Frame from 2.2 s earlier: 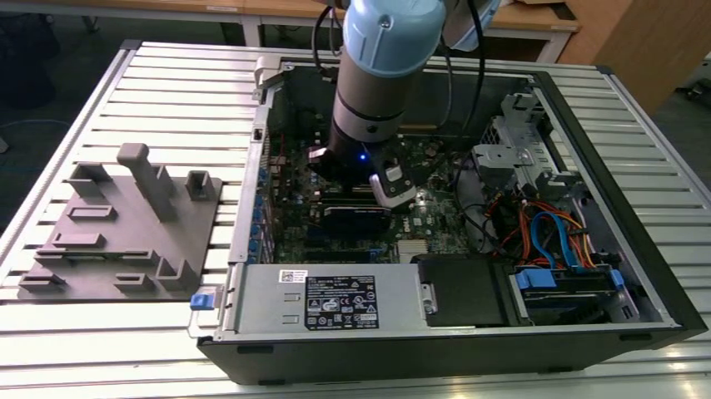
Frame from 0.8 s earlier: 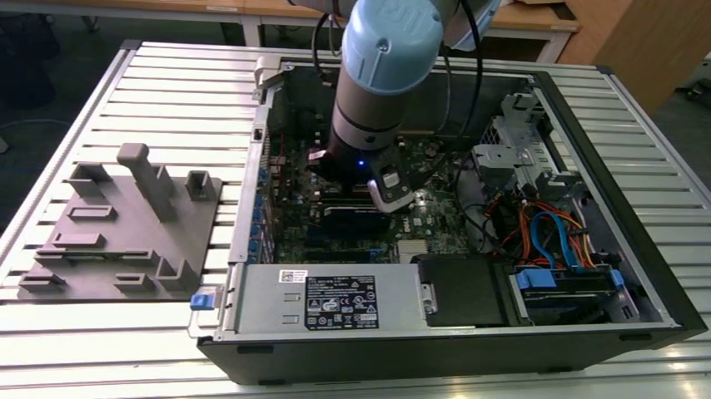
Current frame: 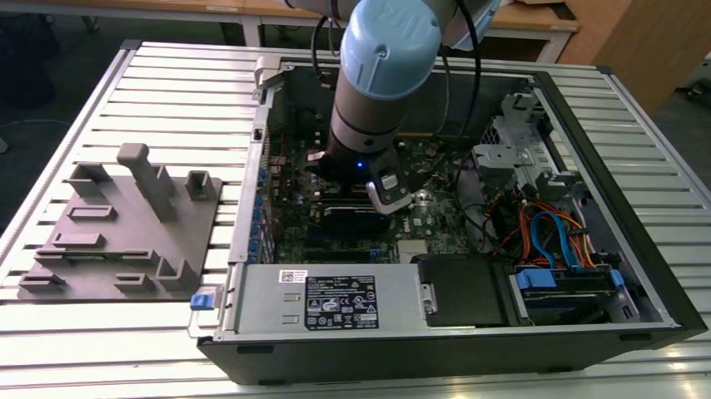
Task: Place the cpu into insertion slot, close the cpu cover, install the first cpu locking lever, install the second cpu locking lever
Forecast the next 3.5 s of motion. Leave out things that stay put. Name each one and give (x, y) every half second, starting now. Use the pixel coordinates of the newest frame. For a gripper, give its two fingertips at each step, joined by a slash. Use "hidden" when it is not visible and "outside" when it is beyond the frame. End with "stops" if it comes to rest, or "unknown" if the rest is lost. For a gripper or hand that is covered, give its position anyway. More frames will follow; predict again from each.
gripper: (344, 193)/(344, 193) (344, 191)/(344, 191) (344, 190)/(344, 190) (344, 188)/(344, 188) (344, 185)/(344, 185) (344, 179)/(344, 179) stops

